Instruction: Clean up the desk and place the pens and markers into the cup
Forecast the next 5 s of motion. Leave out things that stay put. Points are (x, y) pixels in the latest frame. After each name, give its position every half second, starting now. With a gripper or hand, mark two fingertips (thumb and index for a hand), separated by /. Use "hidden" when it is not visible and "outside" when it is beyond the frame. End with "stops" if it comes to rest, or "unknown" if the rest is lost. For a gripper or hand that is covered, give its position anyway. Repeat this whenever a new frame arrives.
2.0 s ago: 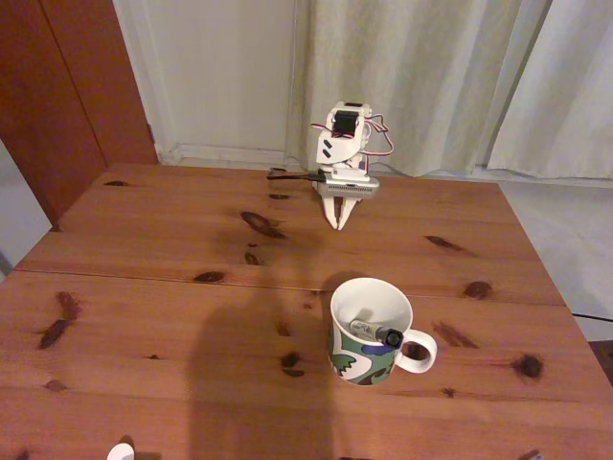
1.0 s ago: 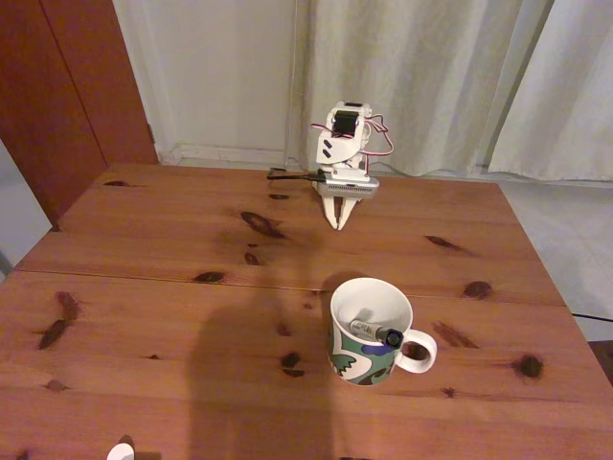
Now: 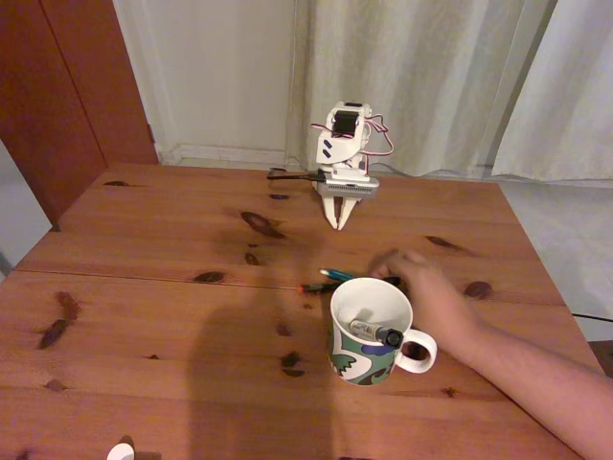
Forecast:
teal translucent pen: (365, 284) (361, 247) (355, 241) (350, 237) stops
black pen with red ends: (350, 285) (332, 280) (329, 273) (322, 262) stops
white marker with black cap: (374, 333) (375, 319) (376, 297) (366, 282) (360, 274) stops
human hand: (386, 287)/(371, 272) (383, 275)/(367, 251) (389, 279)/(379, 265) (391, 292)/(371, 273) outside outside outside outside outside outside outside
gripper: (333, 227)/(333, 227) (333, 227)/(333, 227) (333, 227)/(333, 227) (333, 227)/(333, 227) (333, 227)/(333, 227) (333, 227)/(333, 227) (333, 227)/(333, 227) (332, 224)/(332, 224) (329, 205)/(329, 205) (319, 220)/(319, 220) (316, 212)/(317, 212)

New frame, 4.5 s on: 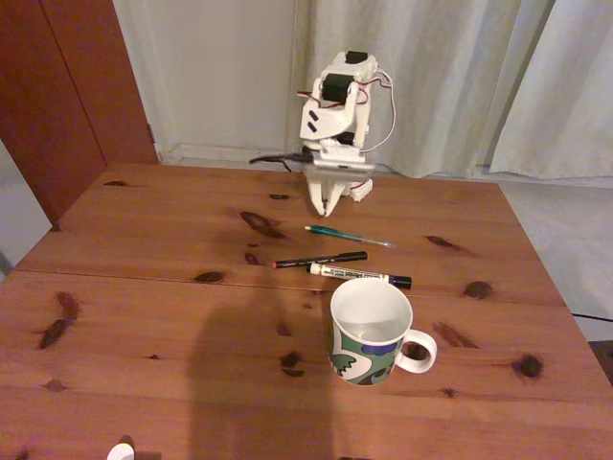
gripper: (319, 220)/(319, 220) (316, 212)/(317, 212) (323, 215)/(323, 215) (335, 222)/(335, 222) (337, 232)/(338, 233) (337, 233)/(348, 240) (339, 229)/(350, 237) (339, 228)/(350, 236) (339, 234)/(349, 241) (339, 234)/(341, 235) (336, 250)/(338, 251)

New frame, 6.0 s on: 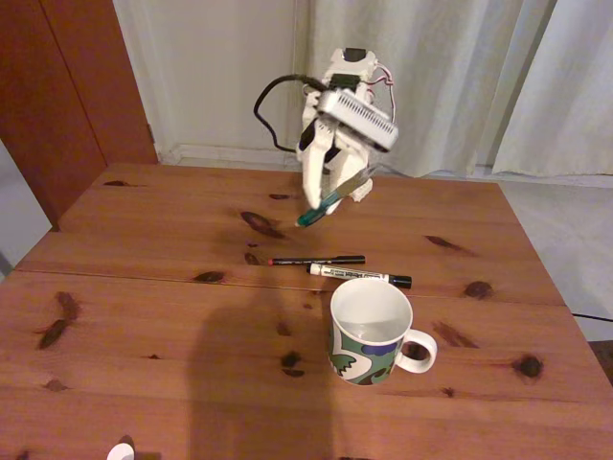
teal translucent pen: (336, 195) (361, 218) (396, 224) (428, 223) (420, 239) (416, 248) (423, 229) (423, 214) (405, 214) (394, 256) (374, 317)
gripper: (322, 216)/(324, 213) (354, 231)/(357, 228) (386, 269)/(389, 266) (413, 250)/(417, 246) (394, 275)/(398, 272) (403, 262)/(406, 259) (406, 254)/(409, 251) (409, 245)/(412, 240) (399, 248)/(400, 243) (389, 277)/(390, 274) (388, 279)/(390, 271)

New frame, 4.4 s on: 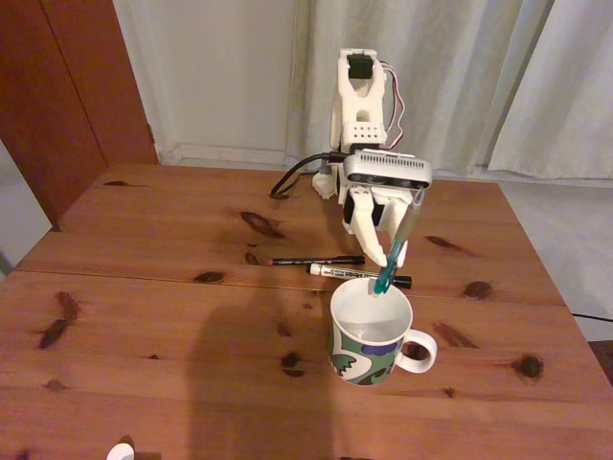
teal translucent pen: (397, 243) (378, 305) (371, 332) stops
gripper: (390, 274)/(391, 271) (388, 279)/(390, 273) (386, 279)/(388, 271) (330, 262)/(331, 262) (293, 267)/(293, 267) (269, 253)/(269, 253) (274, 218)/(274, 218) (286, 208)/(286, 208) (296, 228)/(297, 229) (323, 239)/(323, 239) (326, 254)/(326, 254)

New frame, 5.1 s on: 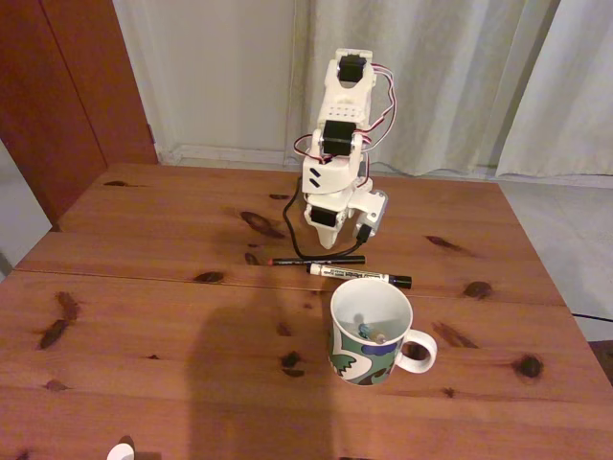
black pen with red ends: (317, 261) (317, 261) (317, 261) (317, 261) (324, 252) (324, 250) (324, 248) (309, 247) (294, 229) (283, 201) (295, 175)
white marker with black cap: (360, 275) (360, 275) (360, 275) (360, 275) (363, 273) (379, 252) (420, 243) (425, 233) (425, 233) (423, 239) (423, 239)
gripper: (326, 254)/(326, 254) (326, 253)/(326, 253) (326, 253)/(336, 258) (324, 266)/(336, 272) (327, 259)/(338, 265) (328, 256)/(331, 257) (328, 255)/(330, 257) (317, 253)/(319, 255) (293, 247)/(295, 247) (273, 190)/(274, 187) (279, 181)/(281, 177)

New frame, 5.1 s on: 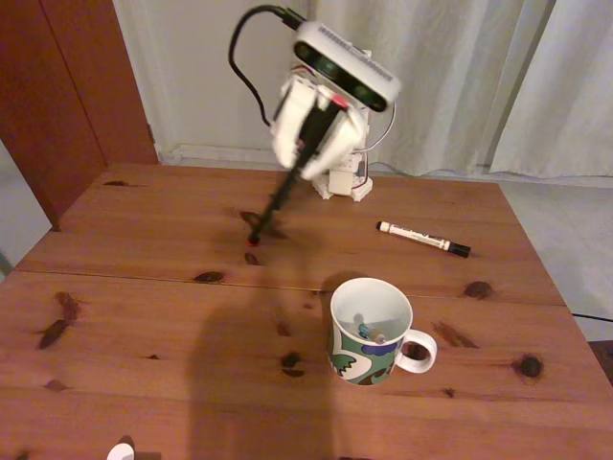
black pen with red ends: (298, 170) (438, 190) (434, 253) (427, 261) (405, 280) (386, 297) (374, 310) (362, 324) (357, 330) stops
gripper: (300, 192)/(302, 187) (443, 206)/(446, 201) (436, 261)/(438, 257) (430, 267)/(432, 263) (401, 289)/(403, 286) (389, 294)/(393, 290) (375, 277)/(380, 269) (324, 234)/(325, 234) (382, 220)/(382, 220) (415, 224)/(415, 224) (430, 213)/(430, 213)

